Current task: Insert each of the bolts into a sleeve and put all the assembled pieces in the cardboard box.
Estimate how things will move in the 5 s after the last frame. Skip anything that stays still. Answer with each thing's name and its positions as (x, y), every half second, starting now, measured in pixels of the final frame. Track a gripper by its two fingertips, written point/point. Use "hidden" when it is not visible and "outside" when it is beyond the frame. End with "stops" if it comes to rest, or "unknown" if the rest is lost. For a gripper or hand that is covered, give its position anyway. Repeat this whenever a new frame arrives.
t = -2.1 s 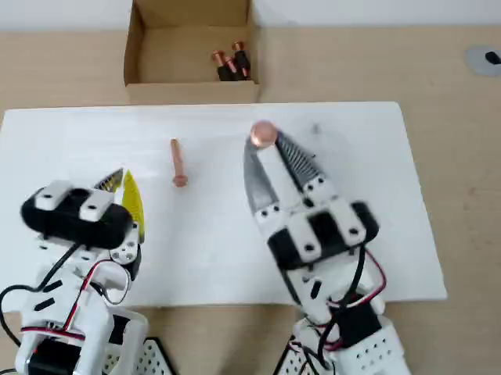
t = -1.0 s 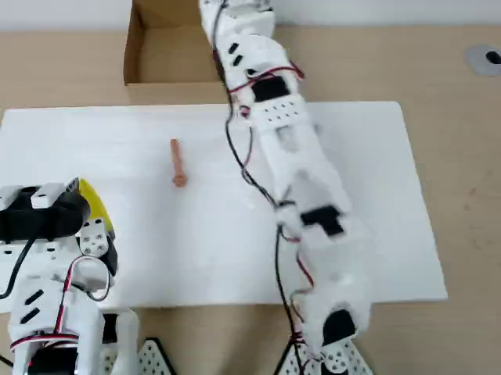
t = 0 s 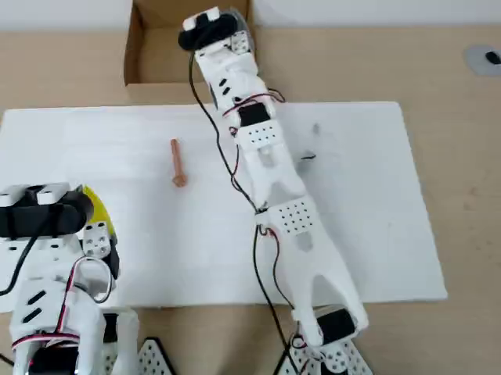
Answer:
copper bolt: (178, 163) (178, 163) (178, 163) (178, 163) (178, 163) (178, 163) (179, 163) (180, 162) (180, 164) (178, 161) (174, 146)
left gripper: (81, 185)/(86, 186) (84, 189)/(96, 187) (108, 172)/(132, 164) (127, 174)/(155, 164) (145, 182)/(174, 171) (162, 190)/(193, 178) (166, 177)/(195, 167) (169, 164)/(197, 157) (172, 162)/(192, 158) (172, 160)/(184, 160) (167, 146)/(178, 148)
right gripper: (200, 27)/(233, 11) (209, 20)/(240, 6) (225, 45)/(256, 34) (288, 61)/(324, 55) (363, 74)/(403, 73) (438, 86)/(483, 90) (428, 102)/(476, 105) (419, 117)/(469, 121) (410, 127)/(463, 131) (402, 135)/(457, 138) (404, 142)/(459, 147)

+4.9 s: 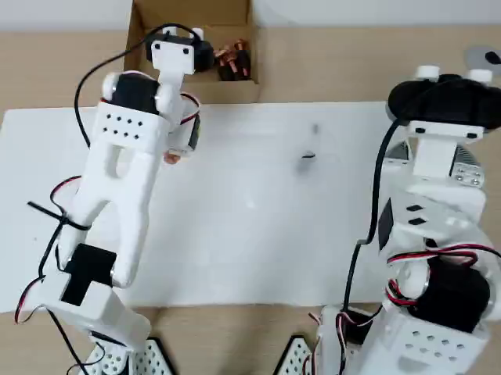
copper bolt: (172, 138) (180, 178) (181, 214) (178, 229) (176, 231) (174, 233) (174, 234) (174, 234) (174, 234) (174, 232) (169, 236)
left gripper: (167, 139)/(179, 139) (170, 175)/(175, 184) (170, 210)/(172, 222) (164, 225)/(174, 230) (156, 227)/(179, 221) (147, 229)/(185, 211) (152, 245)/(183, 216) (158, 252)/(180, 220) (161, 256)/(179, 224) (163, 253)/(175, 226) (158, 245)/(166, 230)
right gripper: (404, 141)/(459, 146) (405, 143)/(460, 148) (406, 144)/(461, 149) (403, 146)/(457, 151) (398, 151)/(450, 155) (394, 155)/(444, 159) (395, 151)/(445, 154) (393, 153)/(442, 155) (391, 155)/(439, 157) stops

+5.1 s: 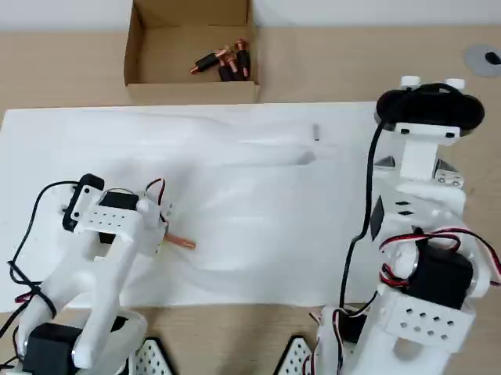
copper bolt: (168, 237) (160, 219) (157, 213) (153, 228) (157, 229) (160, 229) (176, 224) (175, 223) (172, 223) (161, 219) (114, 180)
left gripper: (157, 244)/(164, 231) (148, 223)/(155, 210) (144, 215)/(152, 203) (146, 216)/(159, 216) (150, 215)/(169, 211) (153, 214)/(179, 206) (155, 204)/(184, 194) (162, 206)/(192, 200) (163, 212)/(186, 210) (156, 208)/(168, 209) (109, 168)/(121, 169)
right gripper: (391, 156)/(438, 159) (391, 158)/(438, 161) (391, 158)/(438, 161) (389, 163)/(437, 166) (387, 166)/(434, 169) (385, 169)/(431, 172) (385, 169)/(431, 172) (385, 169)/(431, 172) (385, 169)/(431, 173) (381, 170)/(427, 174) (370, 161)/(415, 165)

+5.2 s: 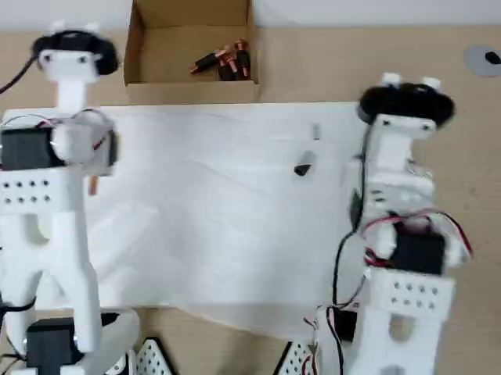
copper bolt: (95, 165) (101, 215) (108, 229) (108, 229) (108, 229) (108, 229) (108, 230) (108, 231) (108, 232) (105, 217) (100, 192)
black sleeve: (306, 165) (306, 165) (306, 165) (307, 165) (310, 159) (323, 173) (319, 177) (313, 175) (314, 174) hidden hidden
left gripper: (90, 152)/(103, 152) (98, 202)/(110, 203) (104, 216)/(116, 217) (104, 216)/(116, 217) (104, 216)/(116, 217) (104, 216)/(116, 218) (105, 218)/(116, 220) (105, 219)/(117, 220) (105, 220)/(117, 221) (101, 205)/(113, 206) (95, 179)/(108, 180)
right gripper: (366, 158)/(410, 162) (325, 143)/(364, 143) (307, 146)/(343, 146) (306, 153)/(339, 152) (299, 156)/(331, 156) (298, 148)/(331, 146) (310, 153)/(345, 153) (307, 163)/(344, 165) (298, 169)/(333, 173) (305, 156)/(333, 161) (318, 134)/(339, 136)

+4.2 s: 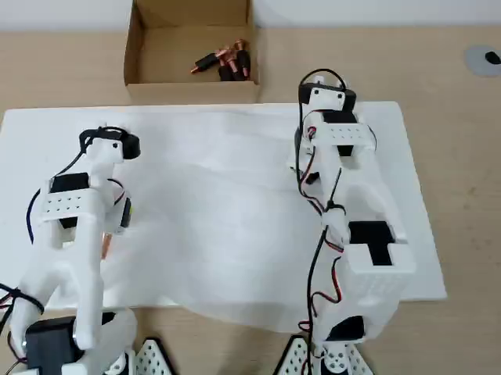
copper bolt: (108, 233) (103, 207) (98, 181) (95, 155) (81, 155) (72, 166) (83, 152) (97, 141) (136, 164) (144, 175) (150, 158)
black sleeve: (316, 175) hidden hidden (281, 41) (275, 105) (259, 165) (214, 173) (184, 197) (184, 203) (182, 198) (182, 193)
left gripper: (105, 220)/(117, 222) (99, 194)/(111, 196) (93, 168)/(106, 170) (90, 140)/(103, 140) (75, 147)/(89, 147) (67, 161)/(82, 161) (72, 144)/(88, 141) (81, 131)/(96, 125) (121, 155)/(139, 149) (128, 163)/(146, 159) (132, 145)/(150, 141)
right gripper: (297, 170)/(330, 175) (310, 147)/(336, 151) (323, 125)/(342, 127) (294, 77)/(313, 72) (265, 115)/(286, 104) (247, 170)/(268, 159) (205, 180)/(223, 165) (175, 202)/(193, 186) (176, 209)/(194, 193) (173, 204)/(191, 187) (171, 199)/(189, 181)

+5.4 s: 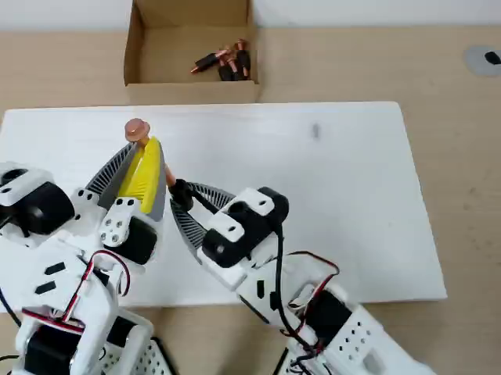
copper bolt: (154, 157) (167, 162) (170, 164) (172, 166) (173, 165) (177, 156) (190, 167) (205, 173) (216, 122) (216, 41) hidden
black sleeve: (182, 195) (184, 197) (185, 197) (185, 197) (189, 193) (194, 185) (198, 182) (205, 174) (216, 125) (217, 45) hidden
left gripper: (135, 142)/(153, 138) (150, 146)/(168, 143) (153, 147)/(170, 145) (155, 149)/(172, 147) (161, 156)/(176, 156) (159, 171)/(181, 173) (158, 168)/(182, 170) (154, 162)/(178, 163) (106, 166)/(130, 163) (81, 186)/(105, 178) (86, 199)/(109, 192)
right gripper: (171, 200)/(190, 184) (175, 202)/(192, 185) (175, 202)/(192, 185) (176, 203)/(193, 185) (180, 199)/(197, 180) (185, 192)/(203, 174) (188, 186)/(207, 170) (195, 177)/(214, 162) (204, 127)/(227, 115) (204, 46)/(228, 37) (204, 19)/(225, 13)

